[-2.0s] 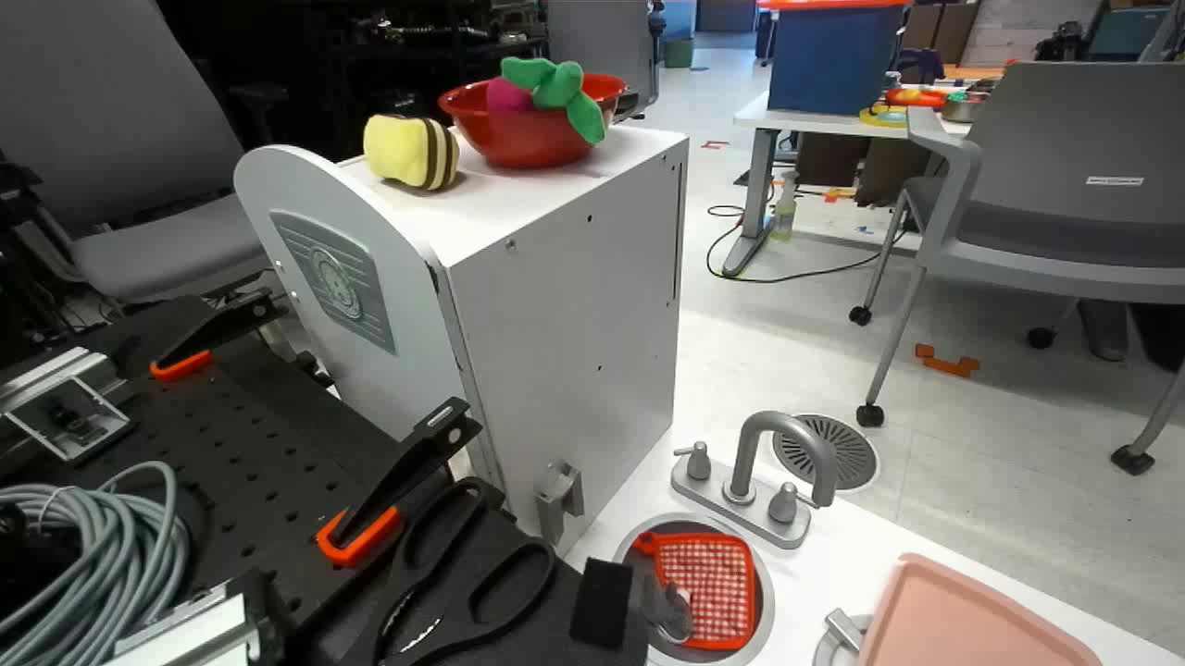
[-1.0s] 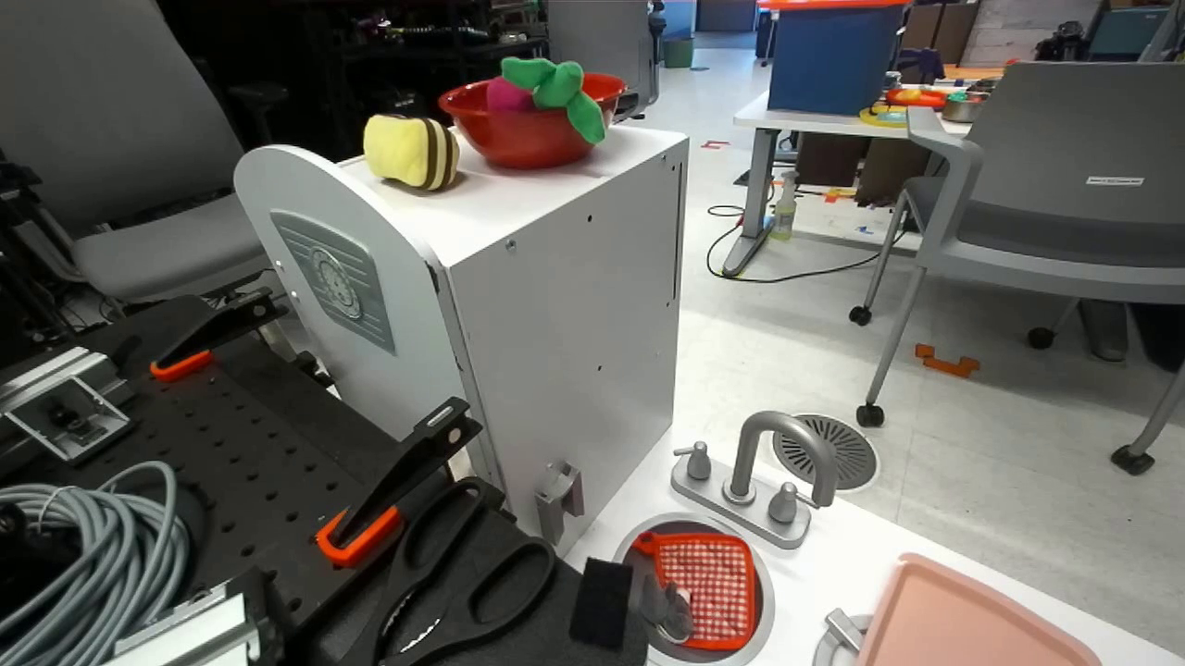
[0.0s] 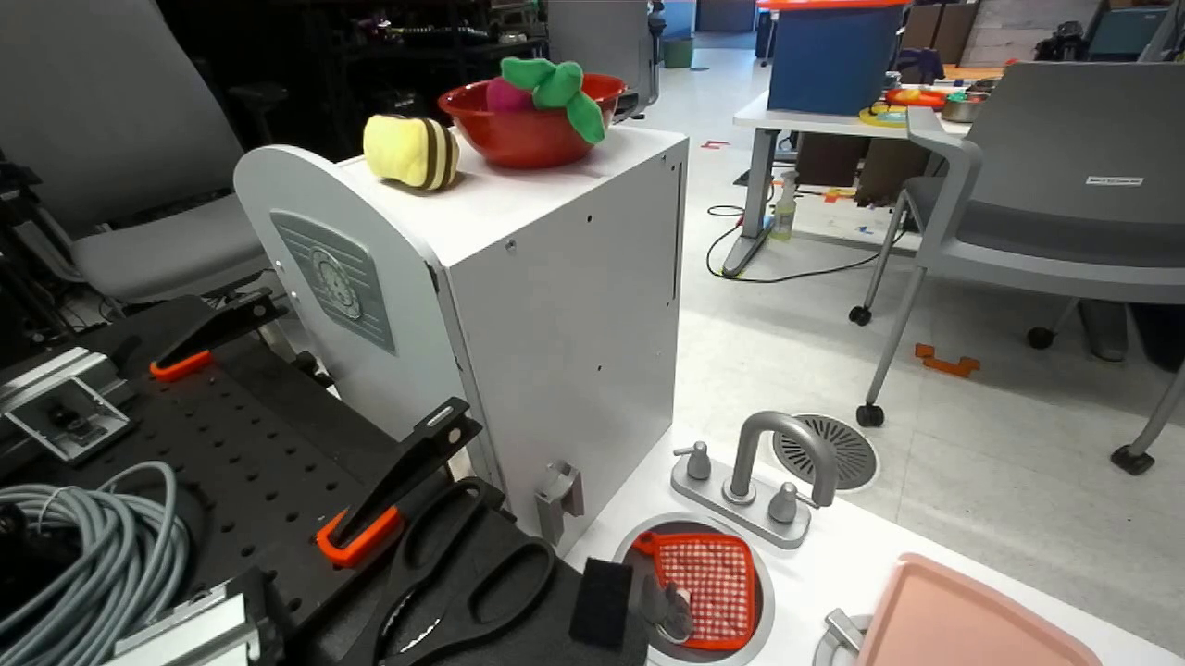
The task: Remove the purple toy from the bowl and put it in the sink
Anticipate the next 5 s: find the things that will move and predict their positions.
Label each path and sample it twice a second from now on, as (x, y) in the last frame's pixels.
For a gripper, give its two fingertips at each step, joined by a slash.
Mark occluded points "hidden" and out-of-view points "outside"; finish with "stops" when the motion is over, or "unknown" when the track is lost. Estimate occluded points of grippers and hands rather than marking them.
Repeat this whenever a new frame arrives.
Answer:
black robot gripper: outside outside outside outside (446, 78)/(533, 85) (457, 76)/(544, 83) (465, 73)/(553, 79) (467, 70)/(556, 76) (475, 68)/(567, 74) (482, 82)/(567, 85) (515, 113)/(546, 113)

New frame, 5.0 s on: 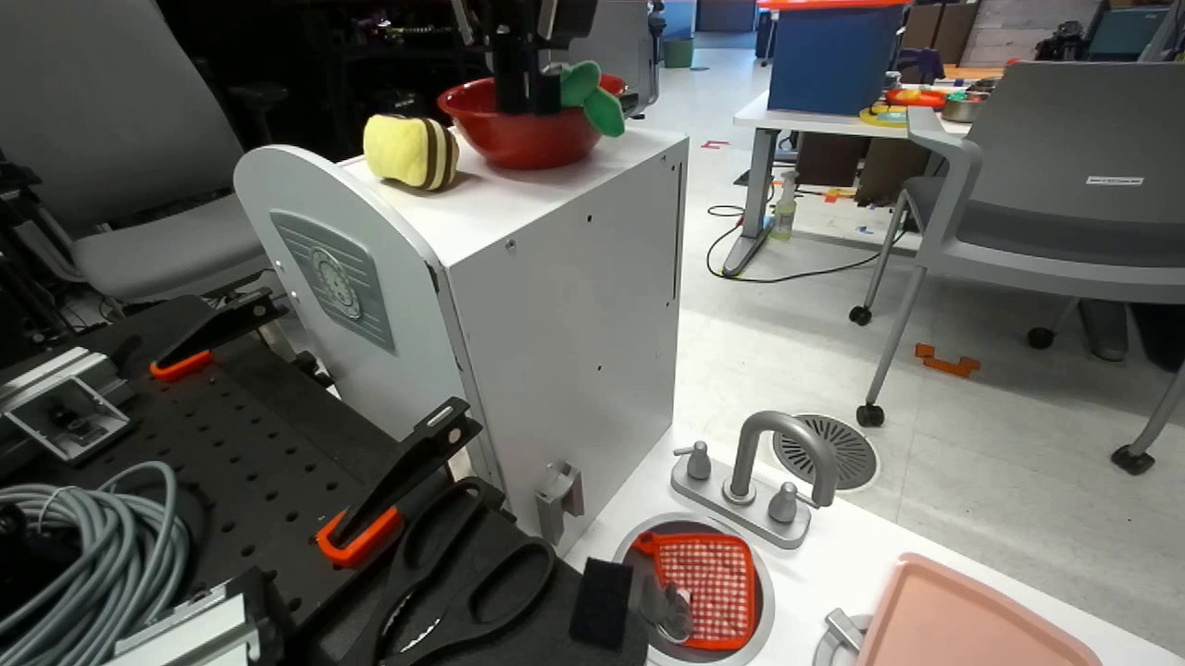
black robot gripper: (515, 113)/(546, 113) (516, 108)/(534, 108) (515, 99)/(545, 100) (505, 71)/(570, 72) (503, 55)/(579, 57) (512, 51)/(592, 54) (520, 48)/(604, 52) outside outside (496, 23)/(576, 27) (495, 57)/(558, 61)

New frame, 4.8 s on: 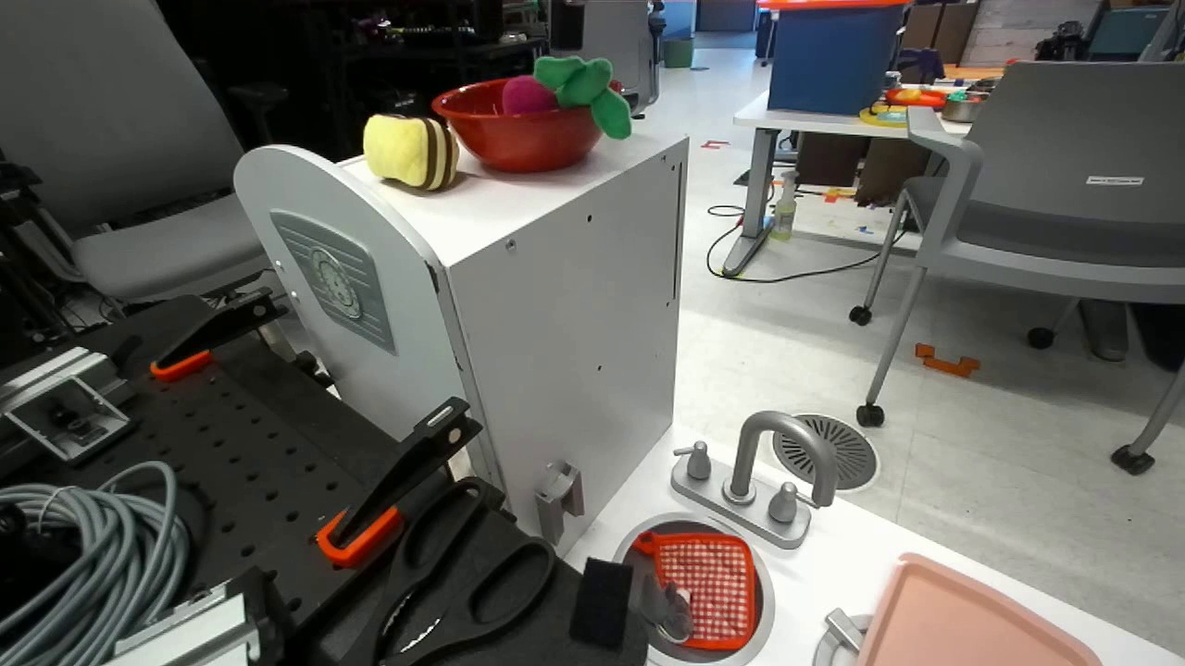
black robot gripper: (489, 44)/(567, 48) (504, 76)/(544, 79) (506, 79)/(541, 84) (507, 81)/(539, 87) (509, 70)/(559, 76) (511, 58)/(580, 65) (511, 54)/(590, 61) (516, 56)/(597, 64) (529, 67)/(609, 74) (541, 86)/(605, 98) (561, 94)/(587, 102)

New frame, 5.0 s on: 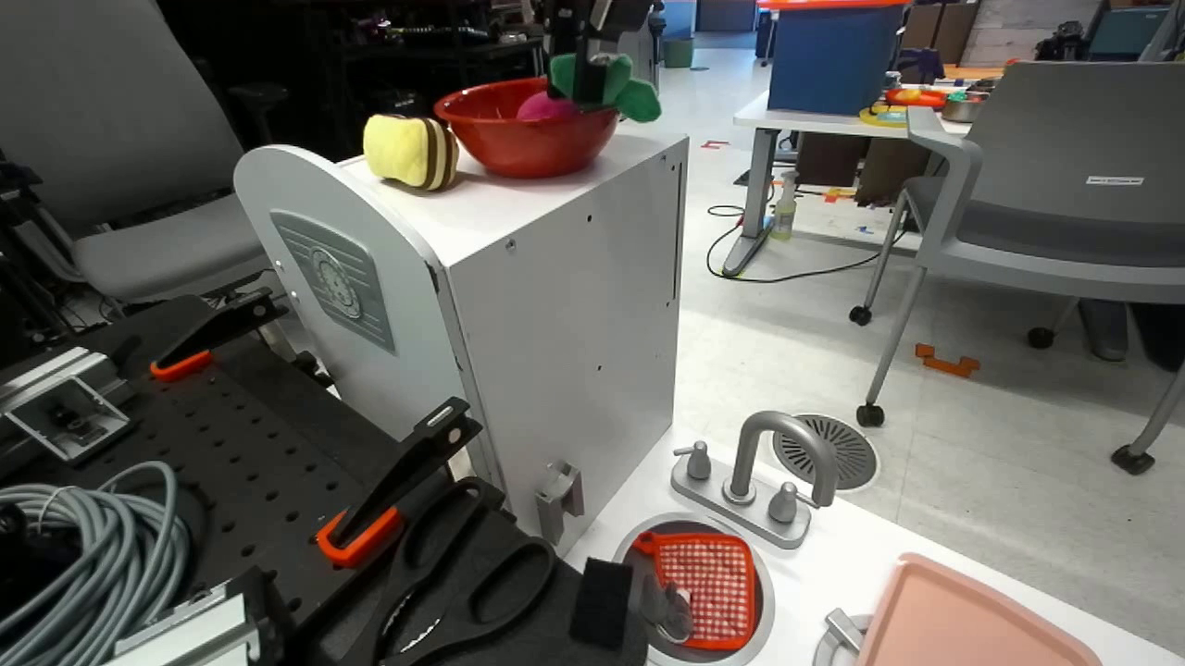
purple plush beet with green leaves: (576, 102) (580, 96) (592, 49) (580, 12) (592, 6) (623, 8) (654, 11) (693, 6) hidden hidden (711, 573)

